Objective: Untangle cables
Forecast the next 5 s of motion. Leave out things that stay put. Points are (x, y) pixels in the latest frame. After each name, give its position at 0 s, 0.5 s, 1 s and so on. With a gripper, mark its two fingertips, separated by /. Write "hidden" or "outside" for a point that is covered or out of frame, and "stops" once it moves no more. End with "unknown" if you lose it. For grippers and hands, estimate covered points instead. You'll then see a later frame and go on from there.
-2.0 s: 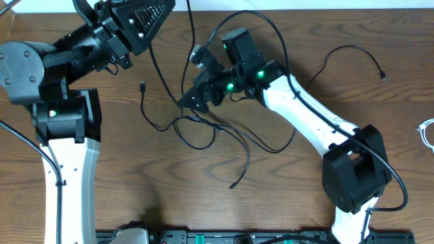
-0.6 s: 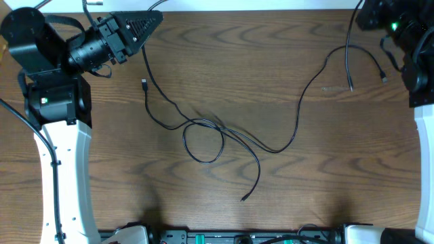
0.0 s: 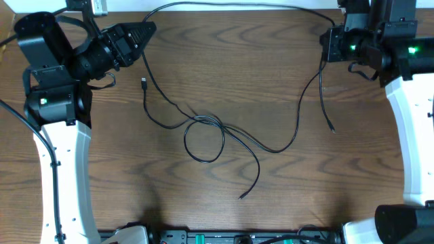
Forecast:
long black cable: (248, 85) (241, 88) (225, 101) (220, 99) (220, 99) (220, 99) (220, 99) (220, 99) (221, 95) (224, 85) (225, 89)
short black cable: (205, 136) (205, 136) (205, 136) (205, 136) (205, 136) (205, 136) (206, 136) (207, 137) (216, 126) (244, 87) (295, 51)
robot's left gripper: (153, 26)/(154, 26) (130, 71)/(130, 71) (120, 89)/(121, 88) (110, 82)/(111, 81) (106, 83)/(107, 82) stops
robot's right gripper: (321, 40)/(321, 40) (277, 48)/(288, 44) (231, 98)/(247, 87) (209, 149)/(221, 131) (201, 164)/(208, 142) (204, 170)/(210, 149) (204, 170)/(209, 152) (203, 166)/(203, 166) (212, 125)/(212, 125) (257, 51)/(257, 51) outside

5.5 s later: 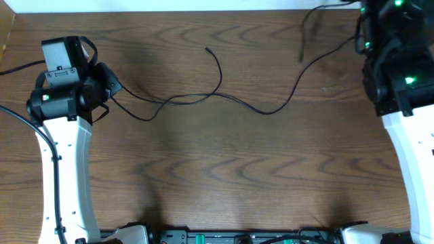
short black cable: (346, 14) (392, 37) (422, 97) (425, 106) (412, 121) (399, 132) (398, 132) (398, 132) (400, 135) stops
coiled white cable: hidden hidden (430, 134) (430, 135) (428, 163) hidden hidden hidden (423, 197) (423, 198) (423, 200)
robot's right gripper: outside outside outside outside outside outside outside outside outside (392, 75)/(404, 82) (350, 53)/(357, 55)

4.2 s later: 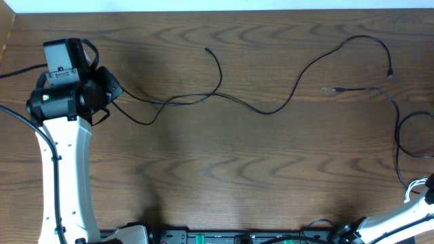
long black cable: (227, 92) (227, 92) (227, 92) (227, 92) (227, 92) (227, 92) (234, 92) (253, 90) (260, 92) stops
short black cable: (400, 136) (401, 136) (401, 137) (405, 141) (409, 146) (415, 159) stops
robot's left gripper: (107, 89)/(108, 88) (107, 88)/(108, 88) (107, 88)/(108, 88) (107, 88)/(108, 88) (107, 89)/(108, 88) (107, 89)/(108, 88) (137, 94)/(138, 94) (243, 103)/(252, 103) (238, 100)/(257, 101) (263, 99)/(276, 102) (162, 80)/(185, 75)
robot's right gripper: outside (363, 63)/(380, 68) (343, 64)/(347, 65) (338, 87)/(338, 87) (377, 119)/(377, 119) (396, 124)/(399, 126) (329, 73)/(339, 74) (333, 80)/(344, 83) (320, 72)/(335, 75) (311, 69)/(327, 71) (312, 65)/(330, 69)

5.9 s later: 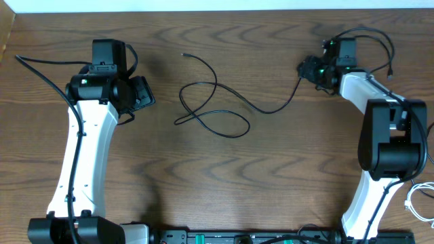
long black cable: (256, 91) (252, 91) (233, 98) (213, 115) (193, 132) (195, 128) (197, 125) (197, 123) (199, 124) (213, 122) (224, 124)
robot's left gripper: (124, 105)/(146, 96) (124, 105)/(146, 96) (124, 105)/(146, 96) (106, 111)/(130, 101) (79, 130)/(97, 112) (84, 130)/(102, 112) (87, 131)/(105, 112) (89, 130)/(107, 112) (89, 130)/(107, 112) (89, 130)/(107, 111) (85, 131)/(102, 113)
robot's right gripper: (298, 67)/(312, 74) (292, 75)/(292, 75) (268, 91)/(268, 91) (223, 130)/(223, 130) (184, 129)/(186, 127) (170, 125)/(182, 116) (167, 115)/(178, 111) (153, 120)/(161, 117) (167, 126)/(174, 124) (212, 111)/(218, 109) (220, 109)/(227, 107)

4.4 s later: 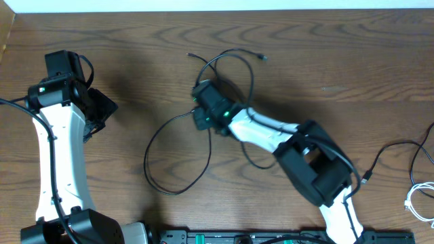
long black cable: (210, 122) (224, 123) (222, 124) (222, 124) (223, 124) (223, 124) (223, 124) (228, 120) (241, 109) (262, 100) (273, 105)
robot's left gripper: (89, 130)/(107, 111) (85, 130)/(103, 112) (114, 141)/(120, 137) (134, 158)/(147, 149) (147, 167)/(158, 161) (152, 170)/(162, 165) (141, 151)/(161, 145) (148, 165)/(158, 162) (190, 127)/(190, 127) (256, 89)/(257, 89) (266, 123)/(277, 120)
robot's right gripper: (202, 114)/(208, 112) (228, 103)/(234, 101) (224, 102)/(232, 99) (287, 77)/(303, 75) (312, 83)/(329, 82) (314, 83)/(331, 83) (314, 84)/(331, 83) (314, 84)/(331, 84) (330, 83)/(347, 84) (328, 87)/(345, 88) (328, 87)/(345, 88)

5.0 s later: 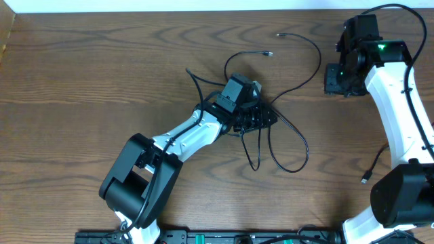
long black cable: (273, 105) (269, 103) (269, 103) (269, 103) (270, 105) (271, 107) (273, 114) (275, 120) (272, 110) (274, 108) (265, 122)
robot's left gripper: (266, 123)/(277, 120) (247, 106)/(269, 102) (188, 82)/(212, 71) (175, 102)/(199, 91) stops
robot's right gripper: (328, 87)/(345, 88) (309, 87)/(327, 89) (285, 84)/(305, 86) (255, 96)/(273, 100) (255, 110)/(270, 112) (262, 117)/(277, 118) (269, 126)/(275, 126) (272, 132)/(272, 132) (269, 118)/(269, 118) (275, 112)/(275, 112) (259, 133)/(259, 133)

